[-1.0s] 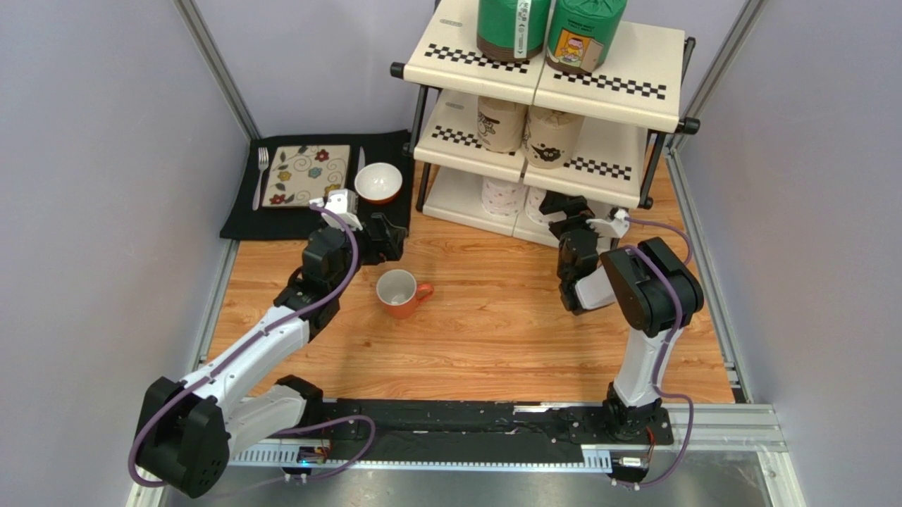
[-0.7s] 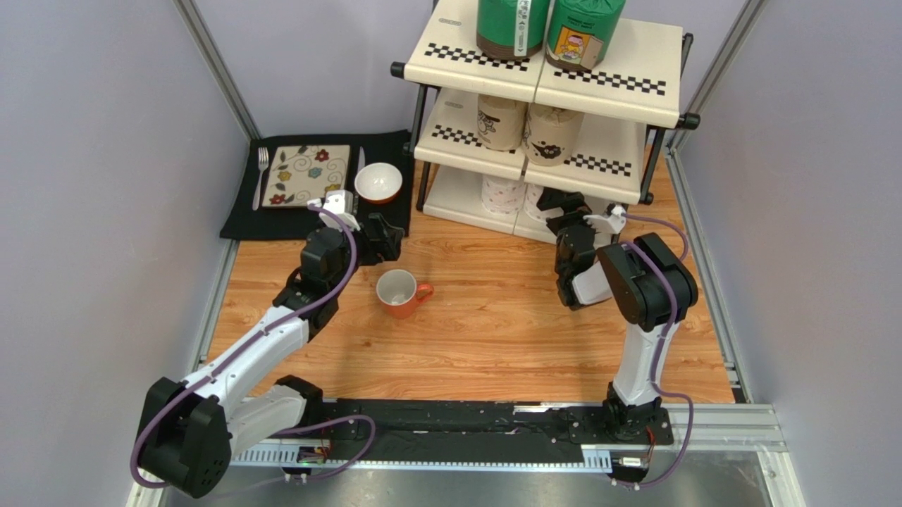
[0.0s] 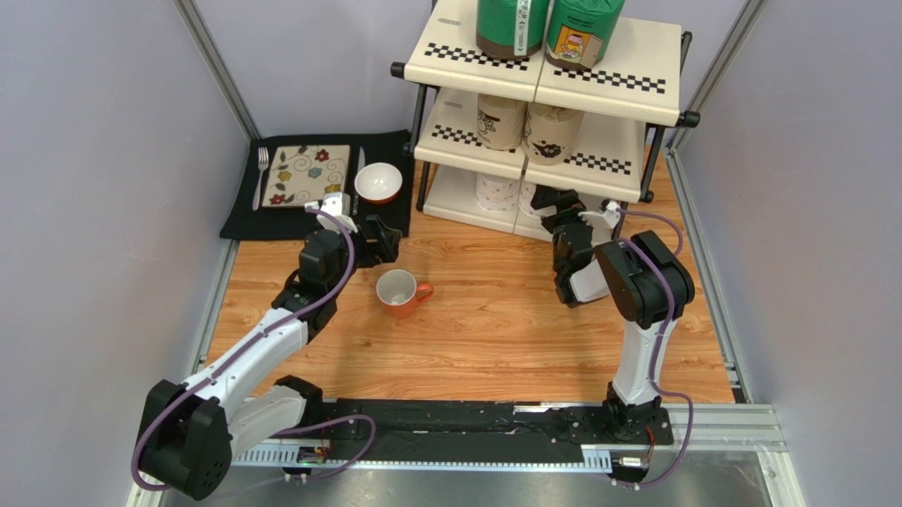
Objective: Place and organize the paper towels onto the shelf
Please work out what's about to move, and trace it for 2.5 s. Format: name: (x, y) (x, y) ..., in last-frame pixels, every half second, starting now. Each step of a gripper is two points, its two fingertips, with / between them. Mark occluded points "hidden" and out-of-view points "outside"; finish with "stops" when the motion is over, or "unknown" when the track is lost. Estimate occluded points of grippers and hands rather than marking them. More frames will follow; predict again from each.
robot's left gripper: (365, 234)/(399, 231) (364, 232)/(398, 228) (358, 246)/(392, 240) (337, 276)/(373, 266) (320, 293)/(358, 281) (312, 302)/(350, 289)
robot's right gripper: (541, 181)/(559, 201) (548, 183)/(566, 203) (554, 201)/(572, 218) (592, 234)/(612, 240) (608, 278)/(639, 291) (620, 272)/(662, 290)

